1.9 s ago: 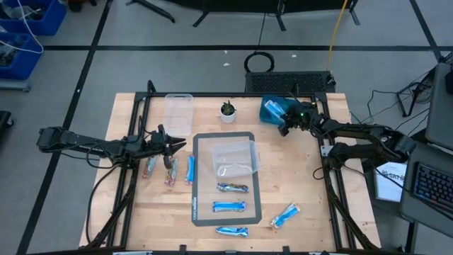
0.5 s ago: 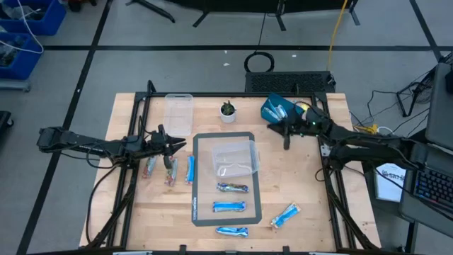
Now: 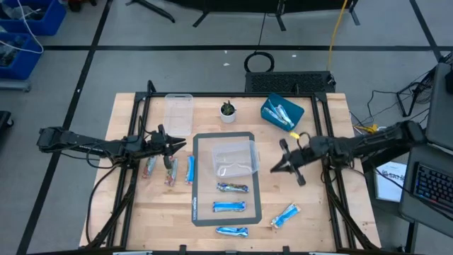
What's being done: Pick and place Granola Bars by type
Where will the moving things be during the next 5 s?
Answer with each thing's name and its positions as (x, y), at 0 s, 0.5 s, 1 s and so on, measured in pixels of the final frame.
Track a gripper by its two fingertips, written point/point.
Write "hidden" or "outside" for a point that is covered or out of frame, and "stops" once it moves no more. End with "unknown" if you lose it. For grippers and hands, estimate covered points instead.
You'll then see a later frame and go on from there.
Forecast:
blue granola bar: (285, 215) (285, 215) (285, 215) (285, 215) (286, 215) (284, 209) (281, 194) (280, 185) (280, 185) (281, 184) (279, 178)
robot's right gripper: (272, 167)/(272, 167) (279, 194)/(279, 194) (282, 207)/(282, 207) (287, 216)/(287, 216) (292, 214)/(292, 214) (294, 208)/(294, 208) (286, 181)/(286, 181) (283, 162)/(283, 162) (270, 177)/(271, 173) (282, 190)/(281, 179) (284, 186)/(284, 177)

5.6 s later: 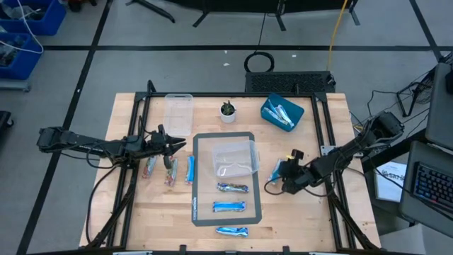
blue granola bar: (276, 171) (275, 168) (273, 169) (271, 167) (271, 156) (270, 144) (269, 132) (273, 115) (285, 99) (289, 100) (287, 107)
robot's right gripper: (279, 173)/(281, 165) (278, 169)/(280, 163) (277, 167)/(277, 167) (275, 165)/(275, 165) (275, 156)/(275, 156) (274, 141)/(274, 141) (274, 129)/(274, 129) (276, 114)/(276, 114) (290, 93)/(290, 93) (297, 98)/(297, 98) (295, 107)/(295, 107)

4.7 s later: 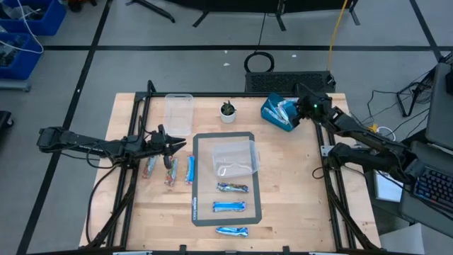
robot's right gripper: (296, 102)/(296, 102) (294, 109)/(294, 109) (292, 111)/(292, 111) (292, 106)/(292, 106) (292, 107)/(293, 106) (283, 109)/(285, 107) (290, 112)/(291, 110) (290, 120)/(290, 120) (286, 128)/(286, 128) (283, 143)/(283, 143) (285, 160)/(285, 160)

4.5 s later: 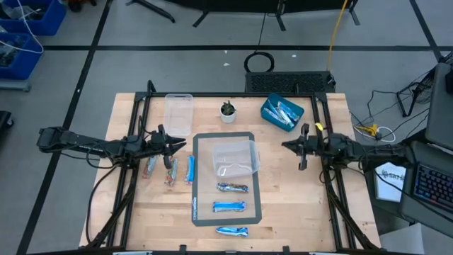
robot's left gripper: (186, 140)/(187, 143) (186, 140)/(187, 143) (186, 140)/(187, 143) (186, 140)/(187, 143) (186, 139)/(187, 142) (186, 139)/(187, 142) (187, 143)/(188, 145) (208, 175)/(207, 179) (227, 186)/(224, 195) (229, 186)/(227, 195) (229, 180)/(228, 189)
robot's right gripper: (283, 143)/(283, 143) (285, 160)/(285, 160) (286, 168)/(286, 168) (288, 173)/(288, 173) stops

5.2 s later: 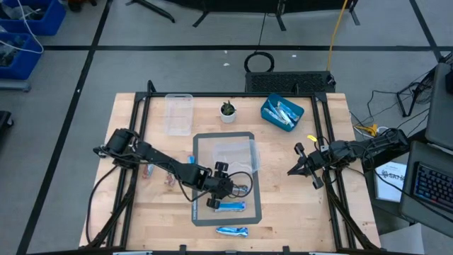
silver and blue granola bar: (233, 187) (233, 187) (232, 186) (231, 189) (229, 188) (230, 172) (231, 157) (211, 148) (200, 158) (208, 164) (222, 159)
clear plastic container: (236, 158) (236, 164) (251, 166) stops
robot's left gripper: (229, 182)/(227, 191) (225, 186)/(224, 194) (226, 183)/(224, 192) (225, 182)/(224, 187) (221, 192)/(221, 193) (228, 184)/(228, 185) (221, 157)/(221, 158) (199, 142)/(199, 143) (192, 171)/(192, 172) (199, 156)/(198, 157) (205, 150)/(205, 151)

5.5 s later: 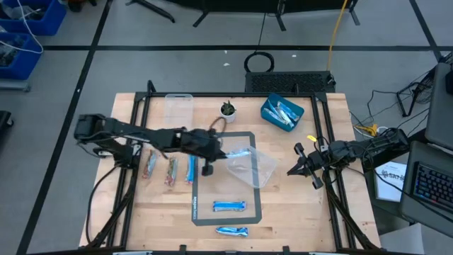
silver and blue granola bar: (238, 154) (252, 160) (249, 166) stops
robot's left gripper: (227, 156)/(227, 157) (241, 162)/(241, 163) (244, 162)/(244, 164) (244, 165)/(244, 168) (230, 181)/(230, 184) (225, 196)/(224, 198) (218, 201)/(218, 204) (219, 202)/(218, 206) (220, 201)/(218, 209) stops

